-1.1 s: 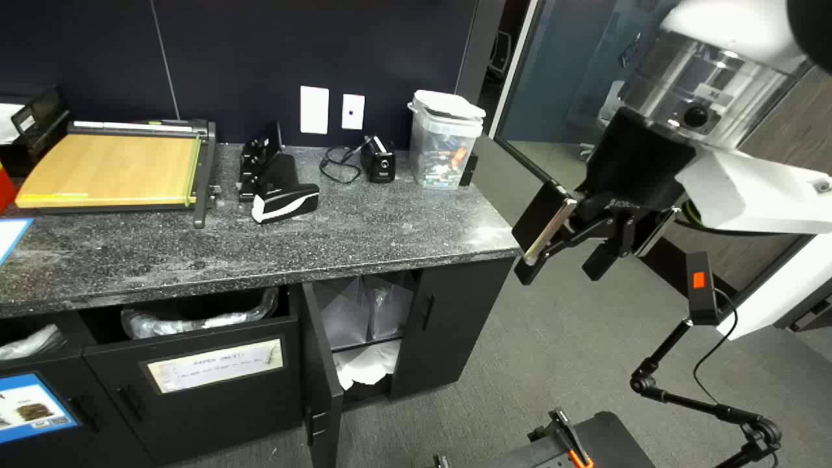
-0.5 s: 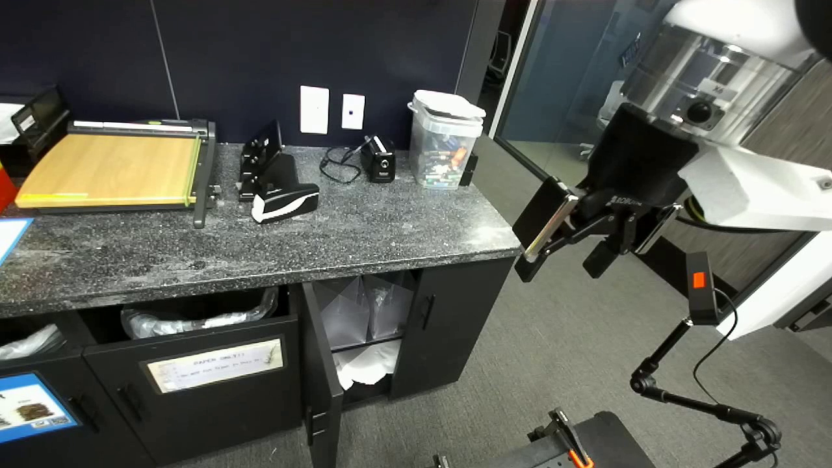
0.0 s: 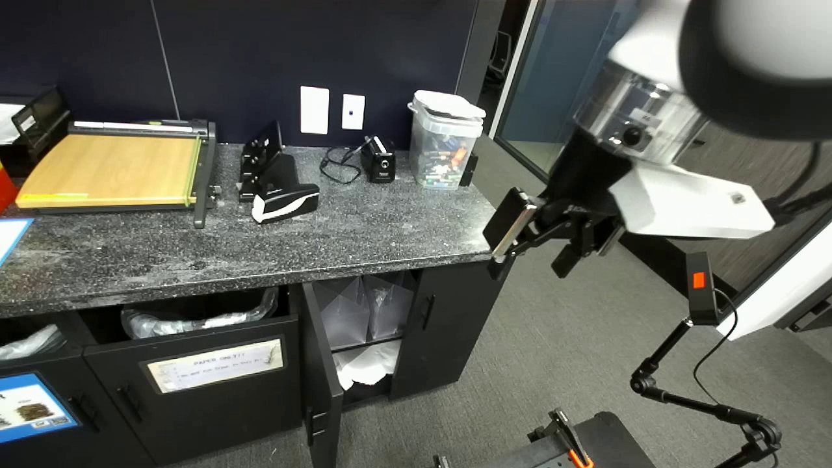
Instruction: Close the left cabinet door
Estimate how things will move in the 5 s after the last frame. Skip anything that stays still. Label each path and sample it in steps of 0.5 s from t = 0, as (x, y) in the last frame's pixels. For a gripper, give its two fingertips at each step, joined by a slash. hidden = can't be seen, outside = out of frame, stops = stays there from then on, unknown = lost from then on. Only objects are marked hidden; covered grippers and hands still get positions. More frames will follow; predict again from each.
black cabinet door: (320, 387) (320, 387) (320, 387) (320, 387) (320, 387) (327, 386) (342, 378) (352, 363) (354, 354) (354, 347) (354, 341)
gripper: (558, 270)/(499, 273) (443, 294)/(390, 294) (341, 346)/(281, 350) (305, 370)/(248, 374) (286, 403)/(229, 409) (313, 408)/(264, 413) (360, 388)/(318, 393) (401, 346)/(364, 349) (426, 318)/(392, 320) (428, 300)/(395, 301) (419, 277)/(386, 277)

